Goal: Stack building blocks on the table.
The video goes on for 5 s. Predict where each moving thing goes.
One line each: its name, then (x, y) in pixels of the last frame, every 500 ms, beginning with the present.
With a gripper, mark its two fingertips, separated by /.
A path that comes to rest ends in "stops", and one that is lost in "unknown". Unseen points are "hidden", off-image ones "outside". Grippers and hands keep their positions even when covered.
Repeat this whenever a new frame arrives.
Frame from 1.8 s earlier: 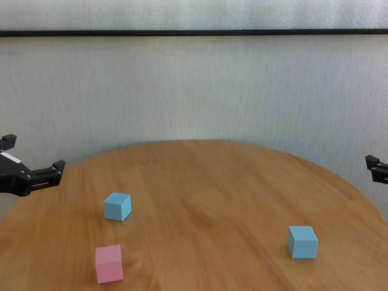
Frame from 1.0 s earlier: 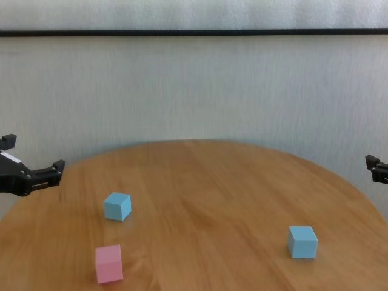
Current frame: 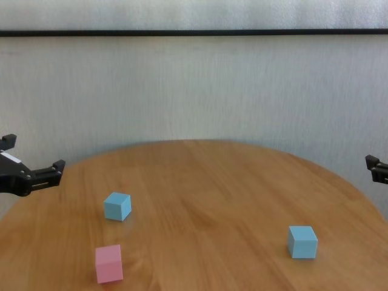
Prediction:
robot's left gripper: (14, 133)/(59, 157) (10, 131)/(55, 156) (12, 141)/(52, 172) (40, 173)/(66, 212) (70, 201)/(88, 242) (90, 224)/(102, 267) (100, 232)/(112, 275) (104, 232)/(116, 274) (109, 232)/(120, 274) (111, 233)/(123, 274) (111, 234)/(124, 274)

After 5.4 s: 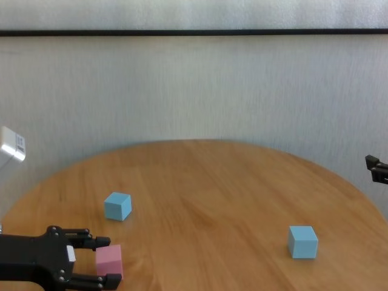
pink cube: (109, 264) (110, 266) (115, 260) (134, 251) (158, 249) (173, 248) (176, 250) (174, 253) stops
robot's left gripper: (113, 237)/(123, 271) (115, 242)/(122, 264) (119, 239)/(124, 256) (138, 230)/(142, 247) (164, 226)/(169, 243) (177, 226)/(183, 243) (179, 227)/(186, 244) (178, 225)/(187, 247) (173, 213)/(188, 246) (155, 178)/(178, 209) (110, 129)/(144, 150)

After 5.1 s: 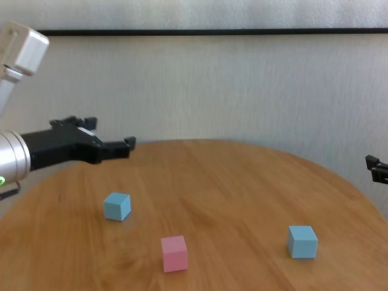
robot's left gripper: (99, 122)/(134, 141) (60, 106)/(101, 122) (57, 107)/(98, 123) (60, 107)/(101, 123) stops
robot's right gripper: (363, 158)/outside (363, 158)/outside (350, 166)/outside (306, 194)/(348, 177) (286, 226)/(330, 211) (283, 231)/(329, 222) (282, 231)/(329, 225) (278, 229)/(325, 223) (275, 233)/(322, 227) (272, 234)/(319, 229) (273, 234)/(316, 229)

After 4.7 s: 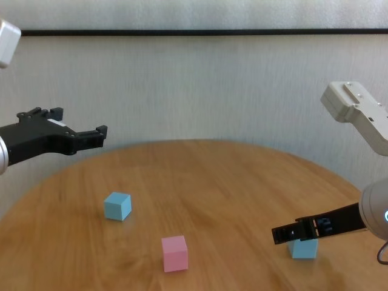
light blue cube: (303, 242) (303, 242) (303, 241) (300, 240) (267, 212) (231, 213) (200, 215) (192, 219) (184, 223) (178, 227) (174, 228)
robot's right gripper: (272, 234)/(318, 229) (276, 233)/(313, 229) (284, 232)/(307, 230) (280, 225)/(297, 222) (252, 206)/(266, 202) (217, 204)/(230, 196) (188, 211)/(200, 201) (175, 218)/(186, 206) (173, 222)/(183, 209) (167, 226)/(177, 214) (163, 228)/(173, 216)

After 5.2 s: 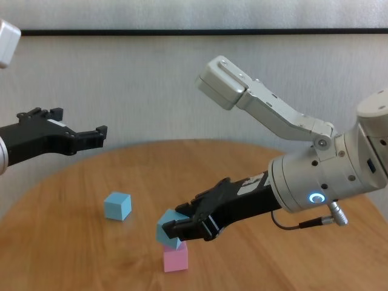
robot's left gripper: (61, 108)/(102, 124) (61, 108)/(102, 124) (61, 108)/(102, 124) (61, 108)/(102, 124) (61, 108)/(102, 124) (61, 108)/(102, 124) (61, 108)/(102, 124) (70, 116)/(110, 131) (78, 139)/(119, 153) (89, 156)/(129, 168) (92, 168)/(132, 180)
robot's right gripper: (162, 229)/(172, 216) (162, 228)/(172, 216) (160, 229)/(172, 216) (156, 233)/(175, 212) (152, 220)/(181, 192) (177, 165)/(213, 140) (229, 132)/(269, 109) (242, 128)/(283, 105) stops

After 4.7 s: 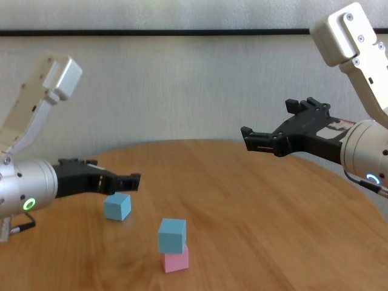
light blue cube: (118, 207) (118, 207) (118, 207) (118, 207) (118, 206) (118, 206) (116, 206) (111, 204) (115, 191) (124, 178) (142, 173)
robot's left gripper: (92, 160)/(132, 173) (92, 172)/(131, 183) (93, 179)/(132, 188) (92, 186)/(131, 195) (90, 190)/(128, 199) (91, 188)/(128, 198) (94, 190)/(124, 197) (99, 192)/(118, 196) (105, 181)/(120, 185) (118, 160)/(131, 167) (137, 154)/(148, 162)

